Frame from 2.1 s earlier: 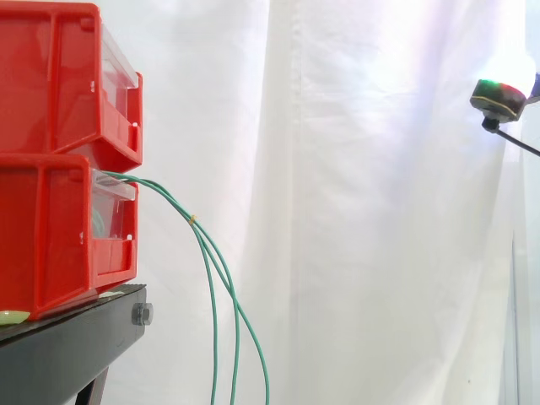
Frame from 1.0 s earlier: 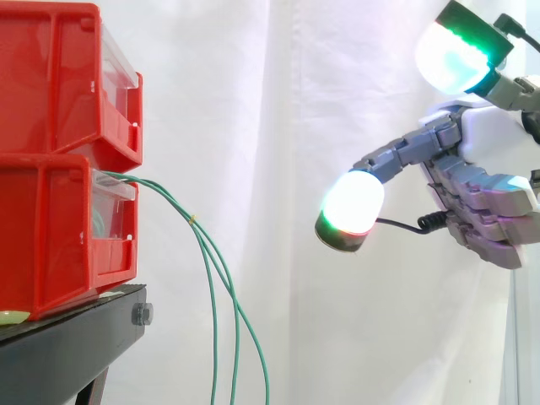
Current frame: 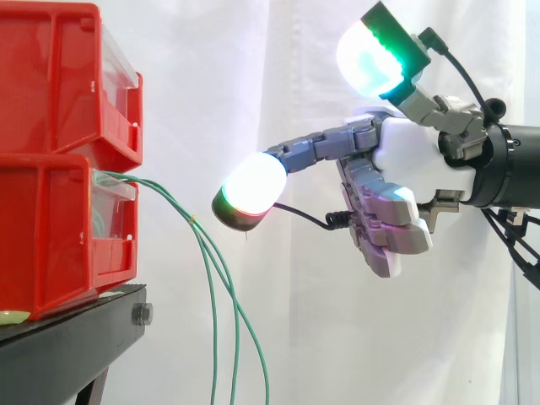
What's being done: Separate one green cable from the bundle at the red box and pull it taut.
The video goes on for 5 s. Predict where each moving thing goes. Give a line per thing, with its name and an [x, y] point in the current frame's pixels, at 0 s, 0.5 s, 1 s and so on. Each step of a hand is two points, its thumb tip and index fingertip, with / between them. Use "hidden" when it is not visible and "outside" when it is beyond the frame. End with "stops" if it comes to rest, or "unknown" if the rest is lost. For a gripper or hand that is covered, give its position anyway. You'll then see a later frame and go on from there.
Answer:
green cable: [205, 256] [205, 256] [205, 256] [205, 256] [205, 256] [205, 256] [205, 256] [206, 255] [209, 253] [207, 254] [242, 239]
green cable with yellow tie: [218, 251] [218, 251] [218, 251] [218, 251] [218, 251] [218, 251] [218, 251] [219, 251] [223, 248] [220, 250] [249, 231]
green cable with yellow tie: [212, 257] [212, 257] [212, 257] [212, 257] [212, 257] [212, 257] [212, 257] [214, 257] [216, 256] [213, 257] [251, 242]
five-fingered robot hand with glowing fingertips: [346, 61]/[233, 196] [358, 93]/[246, 211] [353, 124]/[246, 240] [320, 151]/[217, 281] [279, 175]/[173, 321] [272, 179]/[167, 338] [265, 161]/[164, 322] [268, 133]/[167, 291] [273, 118]/[168, 274] [271, 100]/[171, 285] [257, 149]/[207, 253]

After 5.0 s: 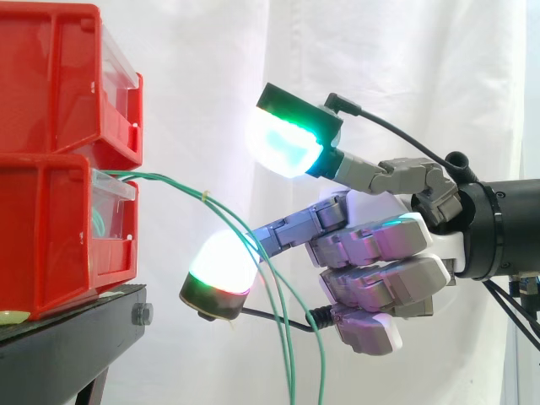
green cable: [242, 239] [248, 231] [254, 226] [261, 219] [261, 220] [267, 216] [268, 218] [269, 219] [243, 226] [246, 224] [248, 223]
green cable with yellow tie: [249, 231] [251, 229] [259, 224] [265, 220] [266, 224] [272, 220] [278, 222] [311, 234] [310, 231] [311, 227] [305, 214]
green cable with yellow tie: [251, 242] [258, 238] [268, 234] [276, 229] [277, 232] [284, 227] [292, 232] [329, 243] [330, 241] [329, 236] [315, 213]
five-fingered robot hand with glowing fingertips: [257, 149]/[207, 253] [253, 171]/[213, 247] [255, 171]/[222, 240] [253, 164]/[229, 234] [261, 212]/[230, 232] [264, 208]/[234, 224] [277, 216]/[249, 232] [335, 239]/[308, 255] [341, 241]/[316, 256] [350, 241]/[321, 254] [333, 199]/[324, 252]

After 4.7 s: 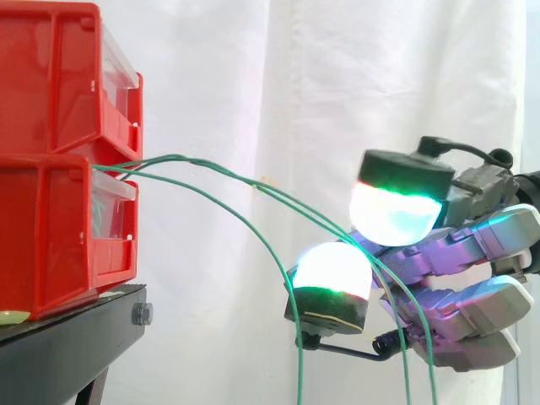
green cable: [247, 223] [249, 223] [248, 223] [247, 223] [247, 223] [248, 223] [248, 223] [248, 223] [249, 222] [249, 222] [226, 242]
green cable with yellow tie: [303, 213] [306, 215] [305, 211] [305, 207] [307, 199] [310, 166] [310, 163] [310, 163] [308, 163] [306, 162] [236, 219]
green cable with yellow tie: [315, 212] [315, 214] [315, 211] [316, 208] [317, 200] [321, 170] [318, 166] [321, 167] [320, 167] [318, 166] [241, 222]
five-fingered robot hand with glowing fingertips: [360, 227]/[325, 252] [315, 181]/[324, 251] [339, 182]/[321, 244] [349, 177]/[319, 238] [309, 151]/[314, 224] [307, 144]/[298, 178] [317, 145]/[296, 173] [301, 91]/[296, 172] [301, 133]/[295, 172] [339, 160]/[293, 171] [341, 112]/[302, 185]

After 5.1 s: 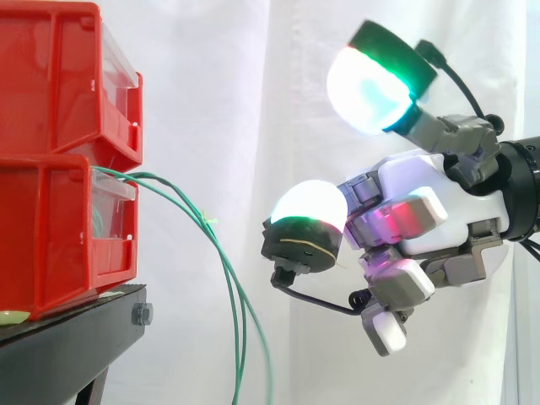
green cable: [219, 249] [208, 256] [206, 257] [210, 254] [212, 251] stops
five-fingered robot hand with glowing fingertips: [336, 96]/[305, 190] [324, 84]/[251, 239] [339, 124]/[261, 286] [373, 110]/[296, 258] [370, 74]/[282, 211] [325, 55]/[220, 191] [308, 77]/[206, 216] [303, 98]/[197, 245] [294, 86]/[185, 246] [274, 94]/[172, 256] [253, 110]/[158, 270]

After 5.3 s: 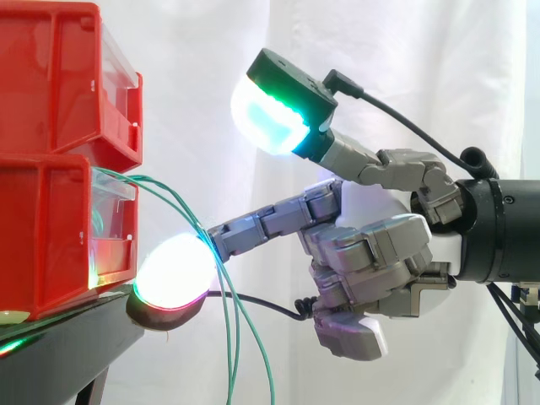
green cable: [213, 251] [228, 240] [244, 229] [253, 224] [249, 228] [247, 226] [248, 229] [246, 219] [246, 215] [247, 217] [248, 219]
green cable with yellow tie: [209, 242] [228, 235] [247, 228] [257, 225] [252, 229] [251, 230] [251, 231] [252, 222] stops
green cable with yellow tie: [212, 246] [230, 239] [250, 230] [261, 228] [257, 235] [254, 234] [254, 235] [256, 226] stops
five-fingered robot hand with glowing fingertips: [240, 120]/[150, 278] [235, 126]/[168, 257] [230, 132]/[187, 234] [230, 136]/[200, 224] [237, 138]/[205, 235] [225, 204]/[205, 237] [224, 215]/[205, 240] [218, 182]/[196, 224] [226, 128]/[194, 217] [213, 178]/[195, 219] [218, 143]/[198, 224]

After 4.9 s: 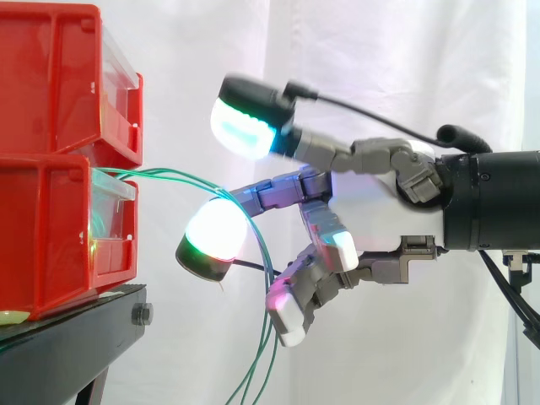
green cable: [248, 219] [249, 220] [248, 222] [243, 233] [244, 229] [249, 219] [251, 219] [253, 219] [251, 219] stops
green cable with yellow tie: [251, 219] [251, 221] [251, 224] [247, 235] [249, 231] [255, 223] [256, 224] [257, 224] [255, 221] [252, 217] [251, 218]
green cable with yellow tie: [254, 223] [253, 224] [255, 227] [249, 238] [252, 234] [259, 226] [259, 227] [261, 226] [258, 224] [255, 220] [255, 220]
five-fingered robot hand with glowing fingertips: [219, 135]/[198, 224] [210, 173]/[198, 224] [212, 193]/[200, 230] [210, 222]/[201, 253] [208, 218]/[200, 251] [209, 198]/[205, 242] [212, 184]/[213, 248] [212, 173]/[215, 247] [213, 152]/[214, 248] [218, 86]/[206, 239] [197, 143]/[202, 239]

